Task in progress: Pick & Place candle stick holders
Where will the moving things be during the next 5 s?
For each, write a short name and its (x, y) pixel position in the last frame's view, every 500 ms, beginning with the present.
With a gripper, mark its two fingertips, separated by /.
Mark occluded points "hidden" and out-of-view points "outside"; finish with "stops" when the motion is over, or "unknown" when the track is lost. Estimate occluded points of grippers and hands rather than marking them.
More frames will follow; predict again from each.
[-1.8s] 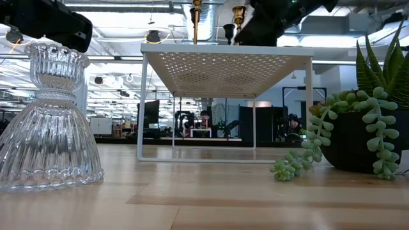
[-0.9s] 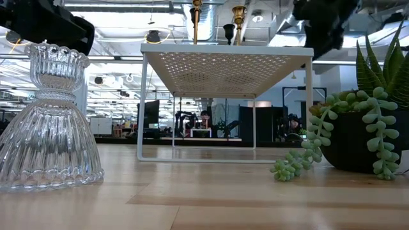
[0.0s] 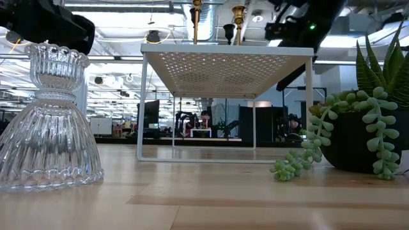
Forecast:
robot's left gripper: (89, 44)/(88, 44) (94, 47)/(94, 47) stops
robot's right gripper: (277, 91)/(277, 91) (286, 114)/(286, 114) (314, 127)/(314, 127) (318, 130)/(318, 130) (316, 128)/(321, 129) (305, 114)/(324, 118) (305, 121)/(325, 125) (302, 129)/(322, 132) (303, 131)/(318, 134) (306, 133)/(311, 134) (302, 146)/(302, 146)

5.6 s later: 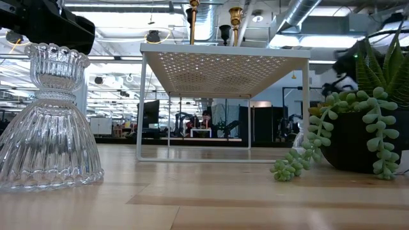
ribbed clear glass candle holder: (305, 138) (305, 138) (305, 138) (305, 138) (305, 138) (305, 138) (305, 138) (305, 138) (305, 137) (304, 135) (305, 127)
robot's right gripper: (312, 137)/(312, 137) (306, 113)/(306, 113) (313, 117)/(315, 118) (292, 104)/(309, 113) (289, 117)/(310, 124) (289, 123)/(310, 129) (288, 120)/(307, 126) (291, 124)/(306, 128) (290, 126)/(306, 130) (295, 127)/(302, 128) (296, 123)/(303, 125)

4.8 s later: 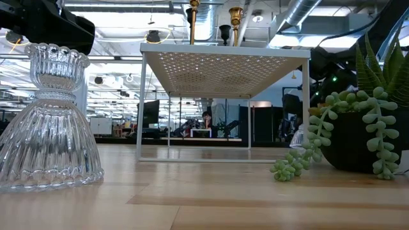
ribbed clear glass candle holder: (304, 133) (307, 119) (302, 88) (298, 58) (279, 32) (255, 21) (221, 18) (204, 25) (193, 27) stops
robot's right gripper: (295, 128)/(303, 130) (301, 109)/(308, 111) (299, 64)/(305, 67) (289, 42)/(294, 47) (273, 22)/(276, 30) (246, 4)/(250, 13) outside/(214, 8) (191, 6)/(196, 16) (184, 19)/(189, 27) stops

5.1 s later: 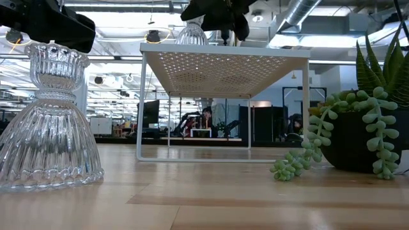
ribbed clear glass candle holder: (51, 119) (51, 119) (51, 119) (51, 119) (51, 119) (51, 119) (51, 119) (51, 119) (51, 119) (55, 121) (61, 121)
robot's left gripper: (97, 44)/(97, 44) (97, 44)/(97, 44) (97, 44)/(97, 44) (97, 44)/(97, 44) (96, 44)/(95, 43) (79, 68)/(79, 68) (10, 80)/(9, 80) (6, 136)/(5, 136) outside (59, 161)/(59, 161) (47, 150)/(46, 150)
robot's right gripper: (184, 21)/(189, 29) (184, 22)/(190, 32) (181, 16)/(188, 28) (178, 5)/(186, 22) outside outside outside outside outside outside outside

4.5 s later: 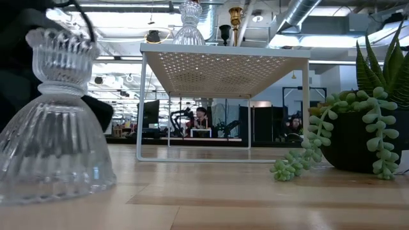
ribbed clear glass candle holder: (55, 121) (61, 121) (64, 121) (98, 121) (157, 123) (189, 124) (199, 125) stops
ribbed clear glass candle holder: (189, 27) (189, 27) (189, 27) (190, 28) (190, 31) (191, 34) (192, 34) (193, 34) (193, 34) (192, 40) (192, 41)
robot's left gripper: (59, 161)/(59, 161) (47, 150)/(46, 150) outside (49, 101)/(48, 100) (149, 115)/(148, 114) (174, 110)/(173, 110) (122, 113)/(121, 113) (153, 116)/(153, 116) (162, 114)/(162, 114) (160, 125)/(160, 125) (110, 56)/(110, 56)
robot's right gripper: outside outside outside outside outside (264, 0)/(264, 0) outside outside outside outside outside

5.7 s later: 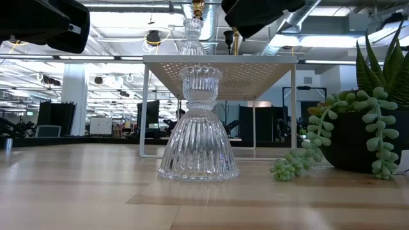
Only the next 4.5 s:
ribbed clear glass candle holder: (199, 125) (204, 126) (209, 126) (209, 127) (209, 127) (209, 127) (209, 127) (208, 127) (211, 127) (215, 127)
robot's right gripper: (231, 20)/(230, 20) (225, 49)/(210, 56) (216, 76)/(206, 80) (215, 84)/(215, 84) (215, 66)/(215, 66) (228, 72)/(228, 72) (212, 61)/(211, 61) (225, 55)/(211, 64) (223, 90)/(211, 96) (236, 104)/(226, 109)

